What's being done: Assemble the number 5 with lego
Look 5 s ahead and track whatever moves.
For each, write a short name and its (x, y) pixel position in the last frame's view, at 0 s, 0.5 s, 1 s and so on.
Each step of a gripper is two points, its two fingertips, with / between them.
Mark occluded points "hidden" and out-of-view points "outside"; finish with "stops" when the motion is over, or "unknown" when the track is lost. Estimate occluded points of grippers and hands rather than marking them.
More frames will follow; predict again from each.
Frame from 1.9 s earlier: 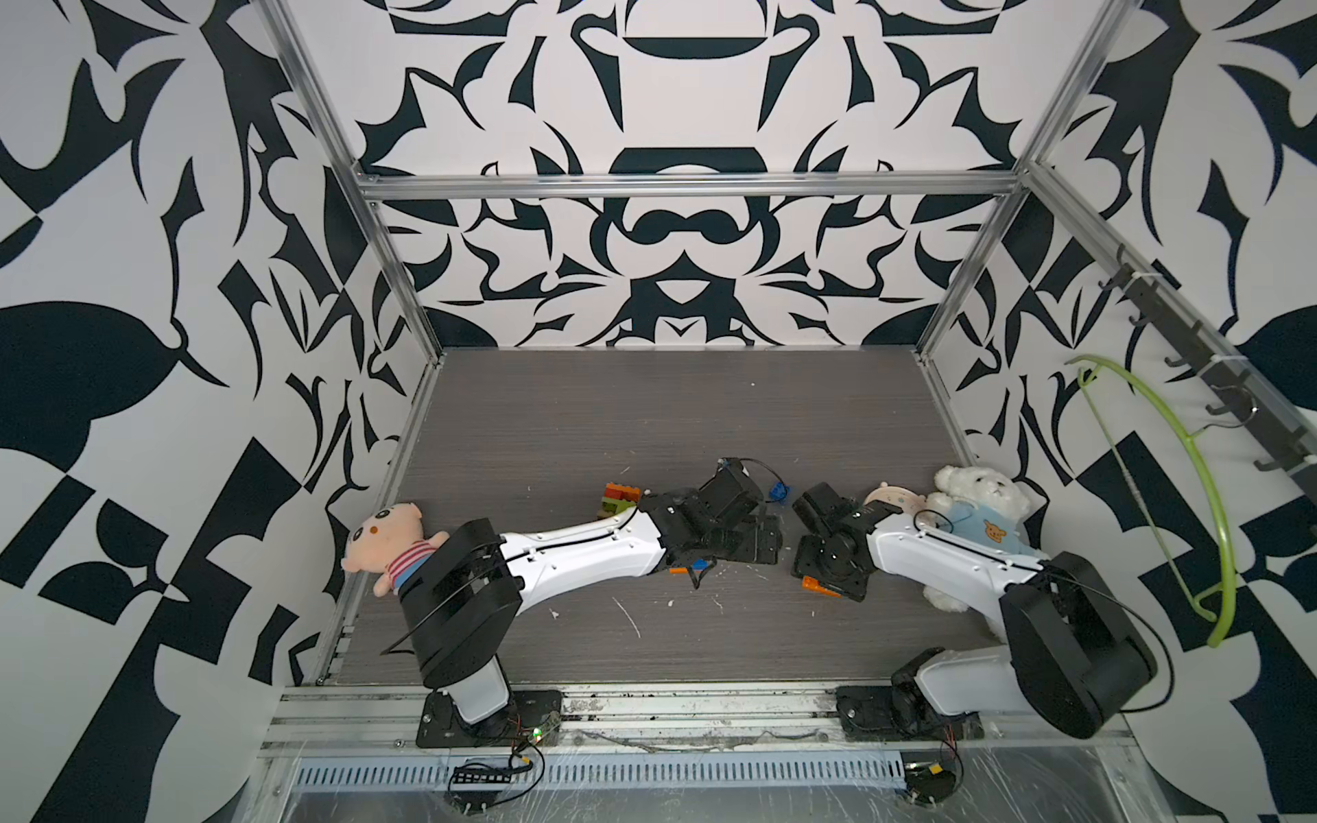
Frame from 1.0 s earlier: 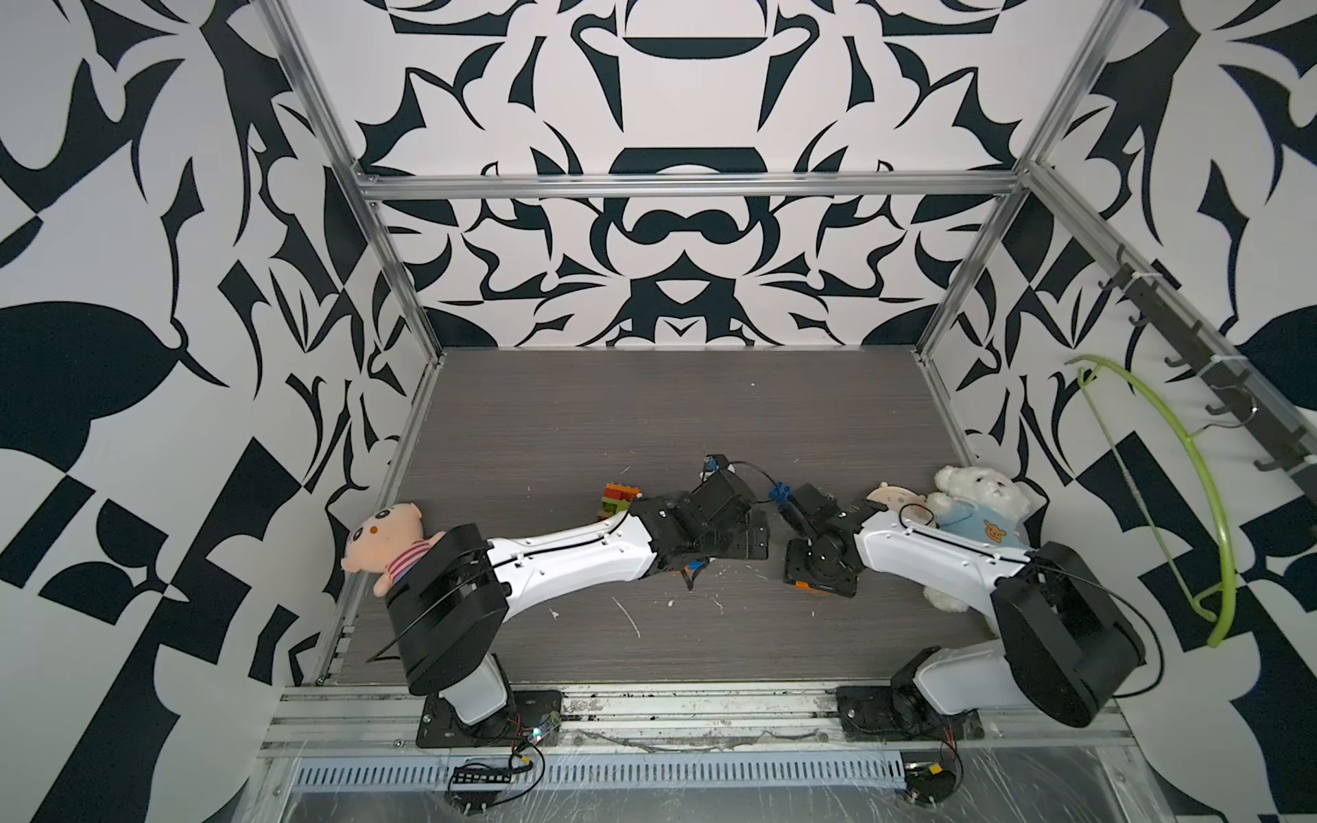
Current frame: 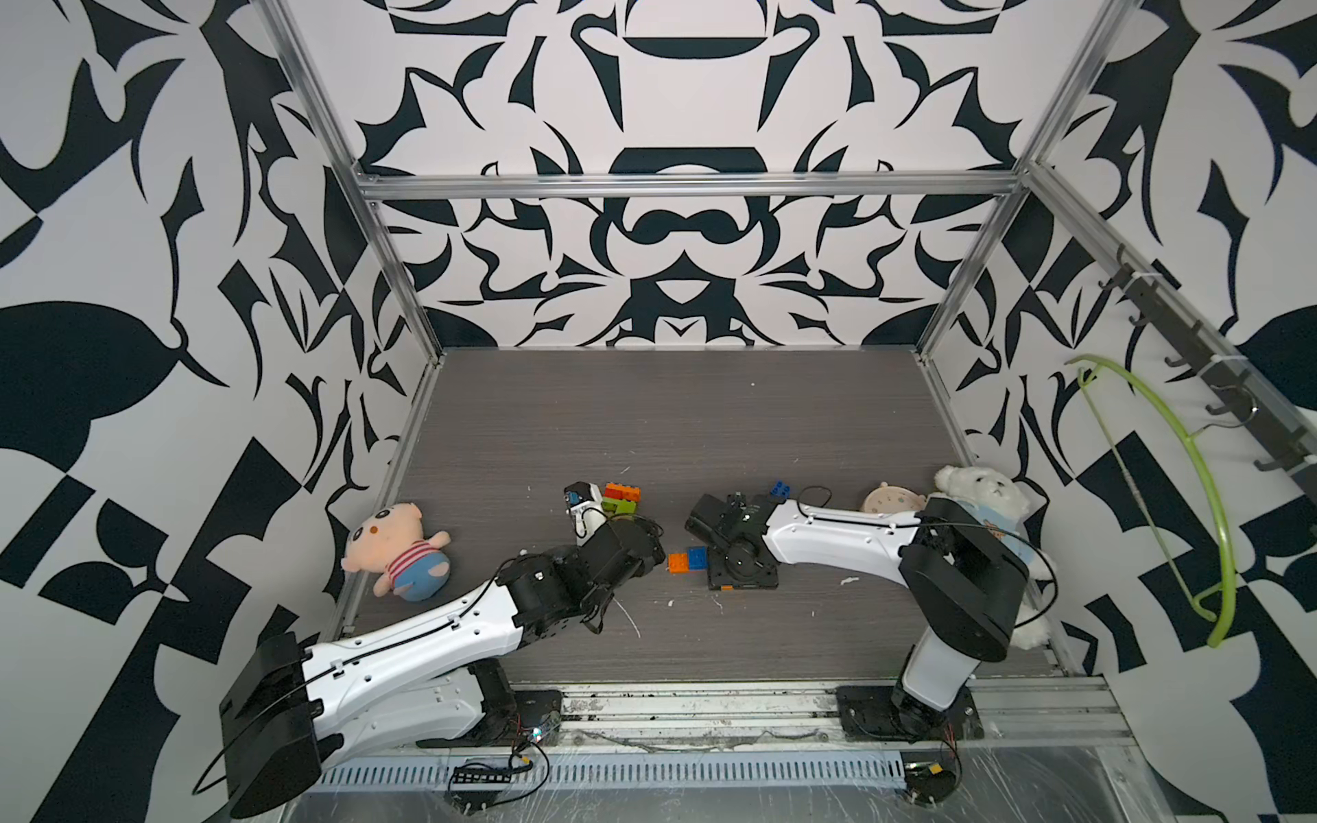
left gripper: (663, 560)/(652, 529) (689, 550)/(680, 520) (715, 540)/(707, 511) (741, 531)/(735, 502) (749, 523)/(742, 494) (757, 515)/(751, 486) (763, 508)/(757, 479) (763, 508)/(757, 479) (757, 513)/(751, 483) stops
right gripper: (714, 584)/(763, 584) (732, 558)/(781, 564) (750, 531)/(799, 545) (768, 504)/(817, 525) (766, 497)/(811, 515) (765, 490)/(804, 504) (763, 484)/(798, 496) (763, 484)/(798, 496) (762, 495)/(794, 504) stops

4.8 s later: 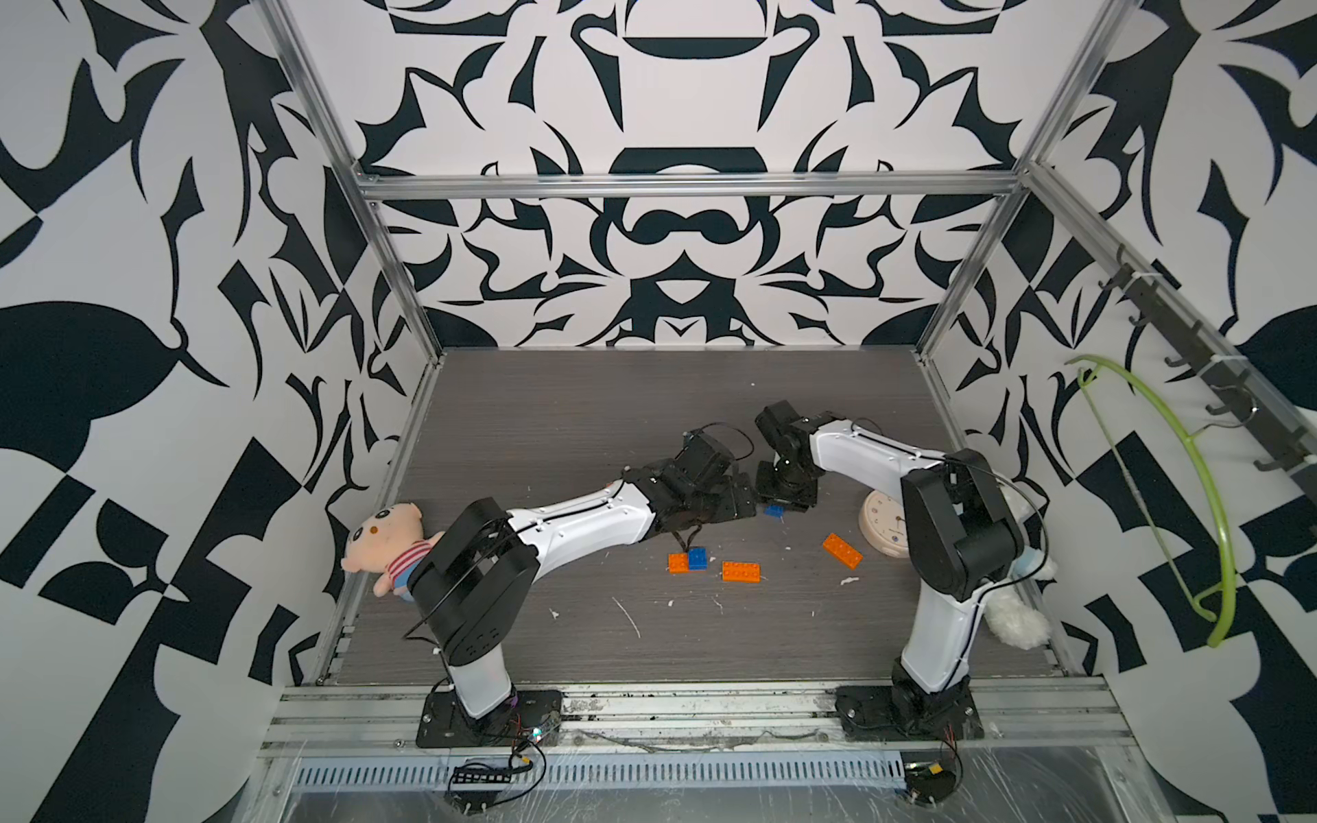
left gripper: (753, 514)/(747, 484) (753, 515)/(747, 484) (746, 518)/(740, 487) (702, 539)/(694, 508) (693, 546)/(685, 515) stops
right gripper: (759, 500)/(790, 508) (760, 500)/(791, 509) (766, 507)/(797, 516) (739, 543)/(770, 545) (729, 558)/(760, 560) (720, 570)/(751, 572) stops

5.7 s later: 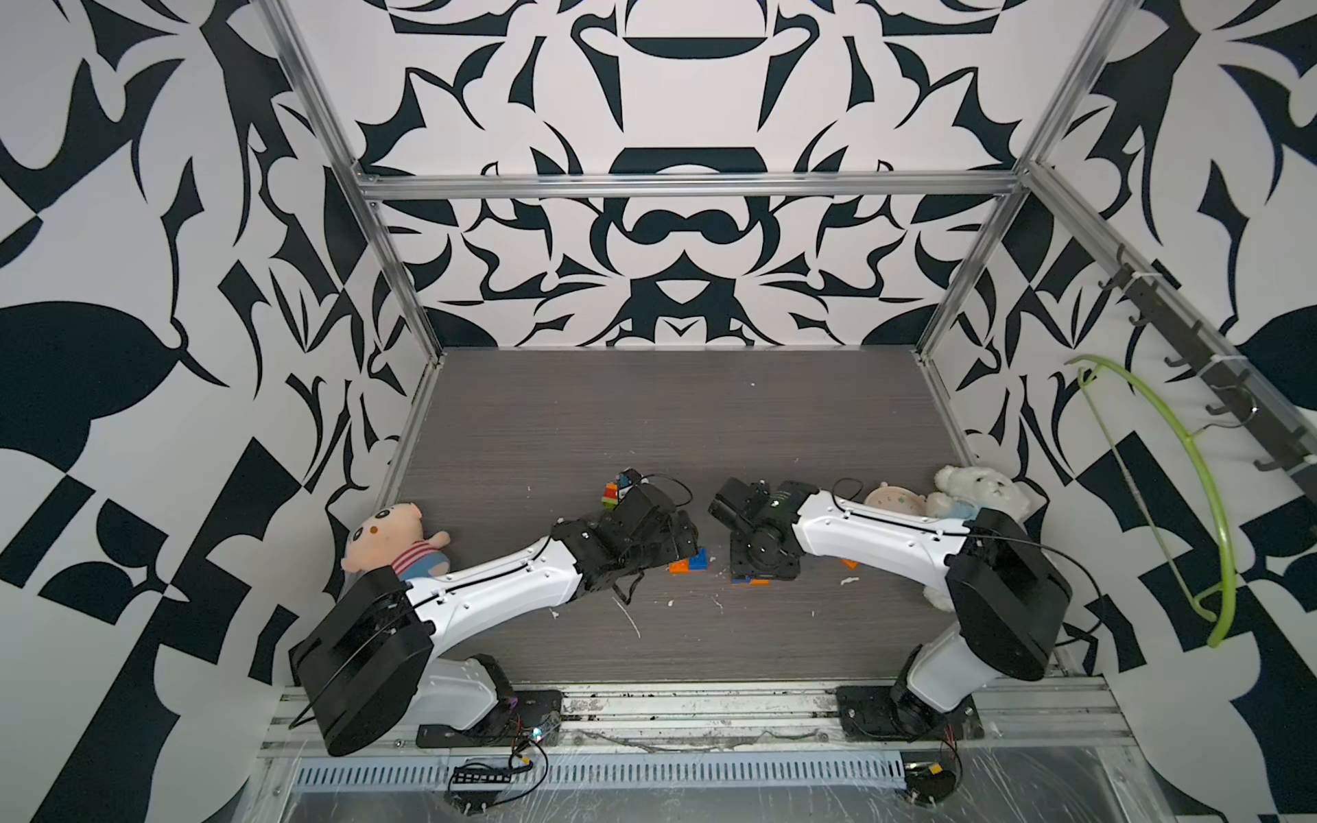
orange lego brick: (842, 551) (842, 551) (842, 551) (842, 551) (842, 551) (842, 551) (842, 551) (842, 552) (831, 551) (789, 539) (786, 539)
left gripper: (698, 551)/(689, 521) (700, 551)/(692, 520) (702, 550)/(694, 519) (706, 547)/(698, 517) (730, 536)/(725, 505) (777, 530)/(776, 498) (803, 540)/(804, 508) (807, 545)/(809, 512) (798, 546)/(799, 513) (763, 551)/(759, 516) (753, 549)/(749, 514)
right gripper: (733, 574)/(766, 576) (734, 573)/(772, 575) (736, 571)/(778, 575) (745, 558)/(794, 566) (770, 545)/(826, 562) (803, 537)/(858, 563) (818, 535)/(871, 567) (819, 537)/(868, 568) (810, 540)/(854, 563) (767, 535)/(813, 544) (763, 535)/(813, 545)

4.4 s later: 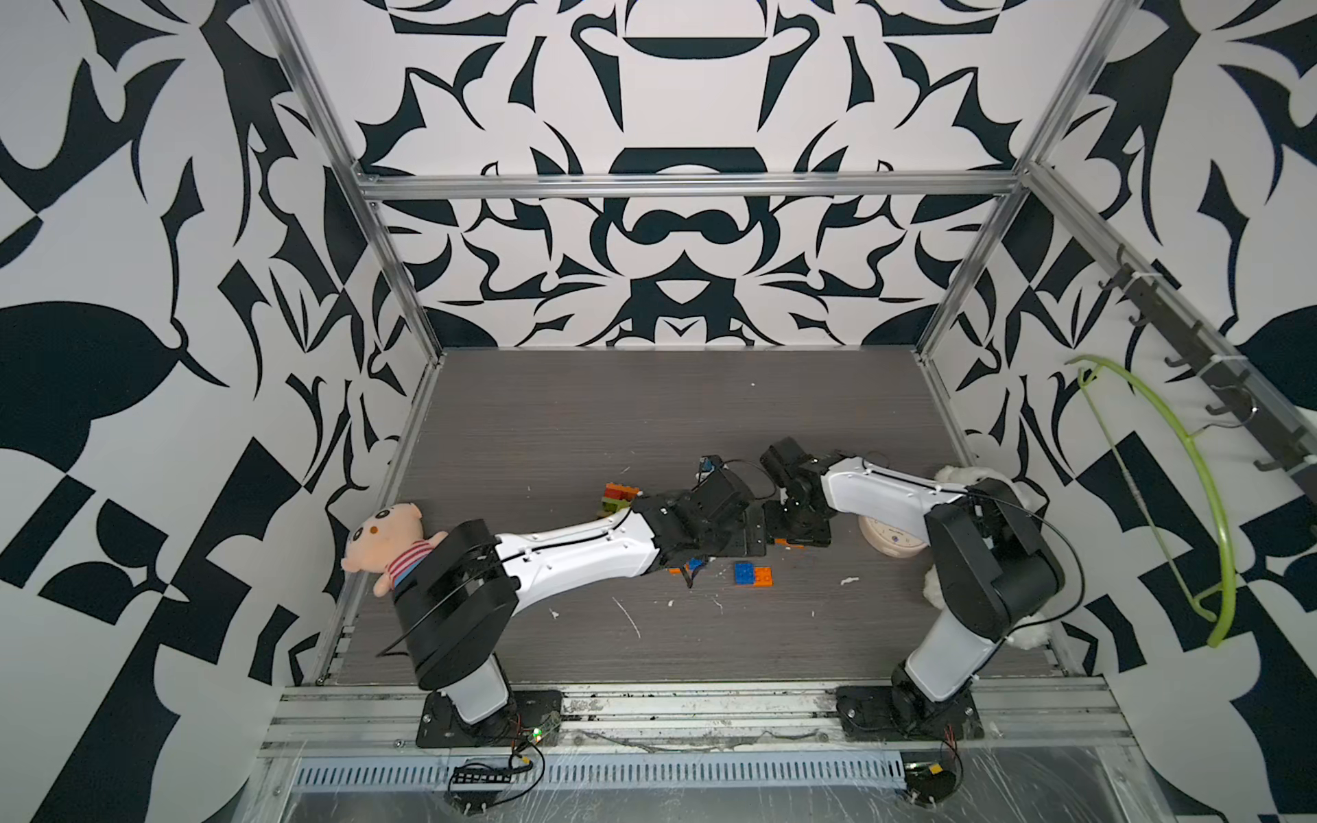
orange lego brick: (790, 539) (786, 539) (785, 539) (785, 539) (785, 539) (788, 539) (791, 539) (788, 543) (775, 557) (761, 570) (758, 570)
left gripper: (766, 551)/(761, 516) (753, 549)/(749, 514) (754, 550)/(750, 515) (755, 551)/(751, 516) (754, 551)/(750, 516) (752, 550)/(747, 515) (750, 548)/(745, 513) (743, 550)/(737, 516) (725, 559)/(719, 526) (708, 568)/(702, 537) (708, 568)/(702, 537)
right gripper: (768, 535)/(813, 543) (763, 535)/(813, 545) (763, 533)/(812, 546) (763, 532)/(811, 547) (764, 531)/(812, 547) (767, 533)/(815, 546) (770, 534)/(817, 546) (767, 540)/(815, 549) (753, 556)/(801, 562) (739, 572)/(788, 574) (736, 572)/(785, 574)

